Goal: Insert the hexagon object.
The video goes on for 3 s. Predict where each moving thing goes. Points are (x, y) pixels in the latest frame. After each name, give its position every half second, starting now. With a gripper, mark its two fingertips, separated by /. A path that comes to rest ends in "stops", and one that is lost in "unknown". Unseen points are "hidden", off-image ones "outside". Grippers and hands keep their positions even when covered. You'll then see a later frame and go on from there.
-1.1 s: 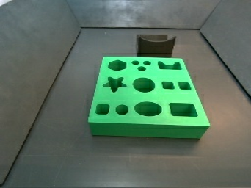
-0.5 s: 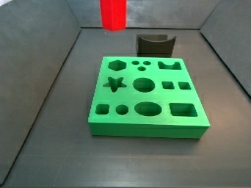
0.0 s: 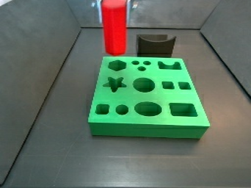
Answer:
red hexagonal peg: (115, 27) (116, 37) (117, 47) (118, 47) (120, 48) (117, 57) (115, 64)
robot gripper: (101, 22)/(128, 24) (103, 33)/(128, 34) (105, 43)/(128, 45) (106, 43)/(128, 45) (108, 44)/(131, 45) (106, 54)/(128, 55) (104, 62)/(125, 63)

